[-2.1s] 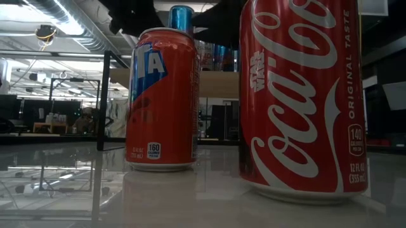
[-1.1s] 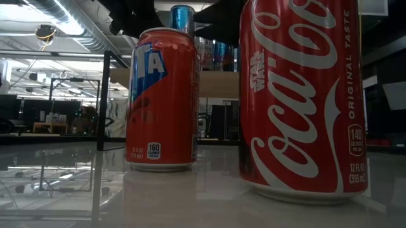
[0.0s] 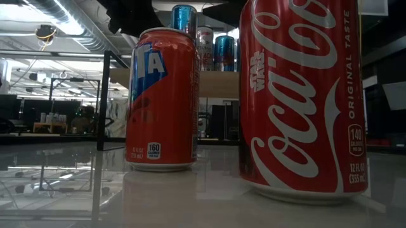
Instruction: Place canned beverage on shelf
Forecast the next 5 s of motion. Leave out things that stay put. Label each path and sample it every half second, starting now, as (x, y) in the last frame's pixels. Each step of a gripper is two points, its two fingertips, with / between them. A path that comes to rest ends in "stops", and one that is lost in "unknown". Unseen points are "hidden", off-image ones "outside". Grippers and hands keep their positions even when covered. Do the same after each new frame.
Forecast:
slim blue can: (184, 37) (184, 37) (184, 37) (183, 37) (182, 36) (182, 36) (190, 26) hidden hidden hidden hidden
right gripper: (203, 0)/(202, 11) (187, 0)/(192, 6) (176, 0)/(186, 5) (174, 3)/(187, 12) (173, 7)/(185, 17) (173, 11)/(185, 20) (182, 4)/(193, 14) outside outside outside outside

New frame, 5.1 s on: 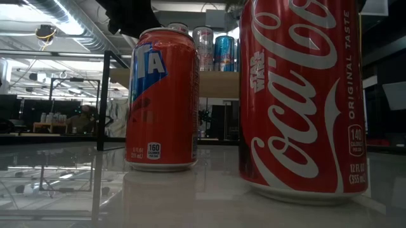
left gripper: (158, 47)/(169, 39) (158, 47)/(169, 39) (158, 47)/(169, 39) (158, 47)/(169, 39) (158, 47)/(169, 39) (159, 43)/(168, 34) (162, 29)/(165, 12) (165, 25)/(163, 3) (168, 26)/(168, 2) (172, 24)/(177, 8) (176, 22)/(186, 14)

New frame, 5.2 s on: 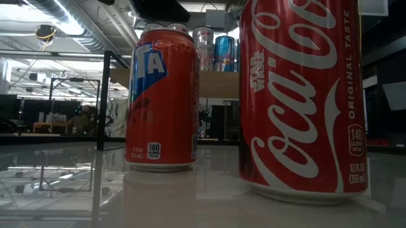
orange Fanta can: (163, 100) (163, 100) (163, 100) (163, 100) (170, 98) (184, 83) (197, 38) (181, 1) (142, 6) (141, 33) (142, 41)
left gripper: (178, 21)/(190, 16) (156, 62)/(160, 67) (153, 71)/(152, 77) (155, 72)/(157, 75) (160, 75)/(172, 76) (171, 65)/(195, 58) (180, 47)/(208, 32) outside outside (132, 28)/(154, 21) (131, 36)/(155, 38)

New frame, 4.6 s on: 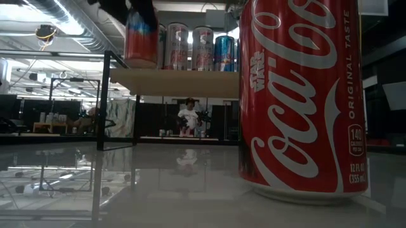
left gripper: (132, 30)/(155, 29) (131, 38)/(155, 41) (131, 38)/(155, 41) (129, 40)/(153, 42) (128, 42)/(151, 43) (124, 36)/(154, 38) (123, 20)/(152, 16) (123, 10)/(149, 0) outside outside outside

